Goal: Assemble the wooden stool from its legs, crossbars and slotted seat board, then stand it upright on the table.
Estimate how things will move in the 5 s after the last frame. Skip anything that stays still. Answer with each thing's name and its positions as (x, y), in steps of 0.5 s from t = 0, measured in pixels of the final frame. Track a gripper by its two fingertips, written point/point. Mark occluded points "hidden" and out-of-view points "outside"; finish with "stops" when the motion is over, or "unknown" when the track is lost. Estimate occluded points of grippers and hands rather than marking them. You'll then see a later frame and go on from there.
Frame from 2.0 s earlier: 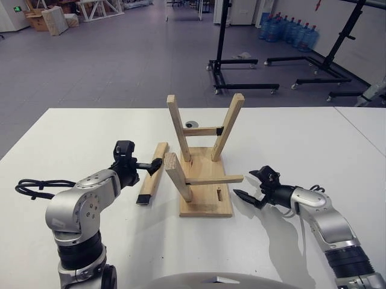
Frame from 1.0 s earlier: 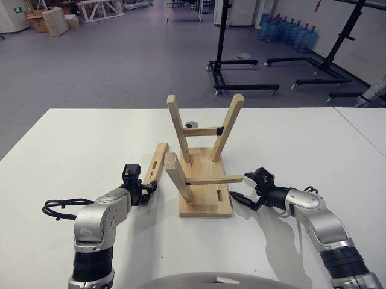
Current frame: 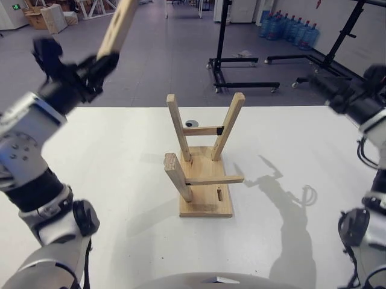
wooden stool leg with black tip: (121, 23) (186, 23) (210, 42) (219, 49) (222, 49) (231, 53) (260, 65) (291, 131) (282, 157) (267, 167) (253, 176)
left gripper: (118, 53)/(104, 53) (178, 36)/(166, 39) (193, 69)/(182, 70) (199, 81)/(188, 82) (200, 84)/(190, 85) (194, 83)/(179, 83) (143, 47)/(130, 52) (123, 81)/(115, 83) (133, 98)/(125, 100) (137, 102)/(127, 105) (140, 106)/(129, 109)
right gripper: (309, 78)/(320, 77) (233, 19)/(256, 0) (225, 26)/(247, 0) (216, 16)/(239, 0) (219, 8)/(235, 0) (228, 14)/(234, 0) (263, 29)/(266, 22) (288, 105)/(284, 111) (277, 132)/(278, 145) (261, 143)/(262, 158) (245, 155)/(246, 171)

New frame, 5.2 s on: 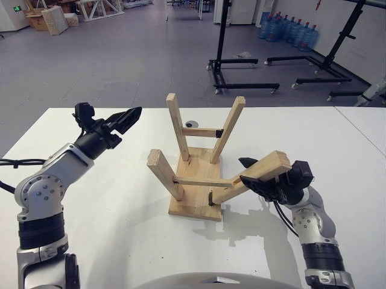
wooden stool leg with black tip: (247, 180) (247, 180) (245, 180) (238, 183) (221, 179) (189, 154) (183, 149) stops
wooden stool body with three legs and crossbars: (196, 161) (196, 161) (196, 161) (195, 162) (187, 157) (173, 137) (171, 133) stops
left gripper: (142, 107)/(130, 111) (143, 107)/(131, 111) (145, 108)/(132, 112) (148, 108)/(132, 112) (146, 90)/(128, 95) (170, 78)/(153, 83) (175, 77)/(164, 97) (168, 82)/(165, 108) (160, 90)/(166, 118) (156, 100)/(167, 128) (155, 104)/(169, 129)
right gripper: (238, 159)/(239, 176) (238, 159)/(239, 176) (236, 160)/(237, 177) (227, 164)/(227, 184) (208, 161)/(205, 178) (180, 138)/(173, 151) (174, 132)/(166, 144) stops

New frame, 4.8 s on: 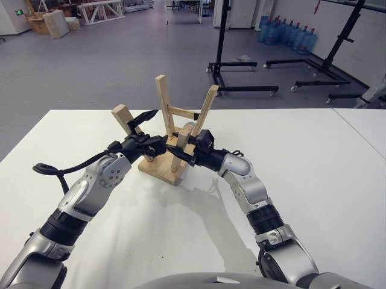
wooden stool leg with black tip: (181, 149) (180, 145) (185, 151) (193, 155) (197, 155) (198, 154) (209, 163) (217, 163) (200, 165) (183, 167) (169, 168)
wooden stool body with three legs and crossbars: (169, 135) (168, 132) (169, 139) (173, 142) (179, 143) (185, 143) (195, 146) (196, 144) (195, 146) stops
left gripper: (159, 110)/(168, 135) (150, 95)/(172, 120) (88, 24)/(61, 22) (114, 120)/(84, 107) (138, 128)/(114, 103) (145, 134)/(122, 114) (154, 135)/(136, 114) (93, 105)/(66, 96) (118, 107)/(92, 99) (142, 109)/(117, 101) (161, 114)/(139, 106)
right gripper: (173, 133)/(165, 145) (171, 129)/(163, 140) (176, 136)/(169, 149) (182, 139)/(176, 152) (184, 141)/(177, 155) (178, 143)/(171, 159) (193, 155)/(180, 179) (259, 149)/(250, 171) (248, 148)/(239, 173) (237, 147)/(228, 174) (230, 145)/(221, 174)

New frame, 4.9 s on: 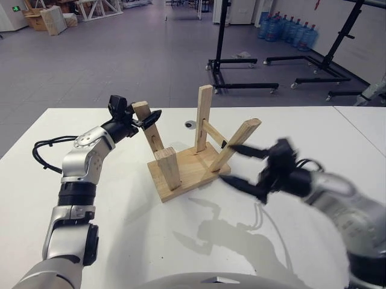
wooden stool leg with black tip: (169, 169) (168, 165) (167, 160) (166, 157) (167, 157) (167, 158) (168, 154) (168, 150) stops
wooden stool body with three legs and crossbars: (193, 148) (195, 146) (197, 144) (199, 143) (199, 144) (200, 148) (200, 157) (200, 166) (200, 171) stops
left gripper: (161, 111)/(138, 104) (160, 128)/(142, 116) (160, 145)/(146, 128) (163, 158)/(152, 138) (178, 157)/(165, 141) (175, 152)/(167, 144) (171, 135)/(166, 135) (168, 117)/(165, 125) (143, 103)/(140, 111) (119, 145)/(114, 139) (141, 209)/(136, 189)
right gripper: (229, 146)/(219, 176) (238, 140)/(230, 167) (247, 133)/(241, 157) (251, 129)/(247, 150) (239, 134)/(237, 150) (239, 138)/(235, 146) (235, 136)/(231, 138) (232, 133)/(228, 130) (250, 119)/(246, 117) (269, 145)/(266, 157) (247, 206)/(240, 228)

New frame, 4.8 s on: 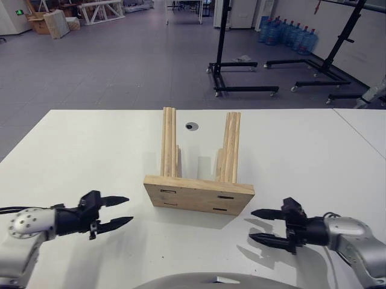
wooden stool leg with black tip: (168, 149) (169, 148) (169, 148) (169, 151) (168, 135) (168, 119) (167, 118) (168, 116) stops
wooden stool body with three legs and crossbars: (199, 172) (200, 171) (200, 171) (201, 173) (199, 150) (197, 126) (195, 123) (195, 120) stops
left gripper: (133, 217)/(129, 199) (154, 196)/(147, 175) (164, 207)/(156, 180) (166, 202)/(160, 188) (164, 154)/(159, 150) (161, 107)/(157, 112) (159, 96)/(156, 105) (158, 92)/(155, 107) (120, 95)/(118, 115) (80, 110)/(69, 124) (103, 122)/(77, 128)
right gripper: (251, 213)/(249, 235) (240, 196)/(228, 217) (238, 184)/(229, 206) (236, 191)/(228, 205) (233, 152)/(227, 156) (230, 113)/(226, 107) (229, 103)/(224, 94) (232, 109)/(228, 92) (246, 113)/(252, 100) (265, 120)/(288, 126) (267, 141)/(293, 146)

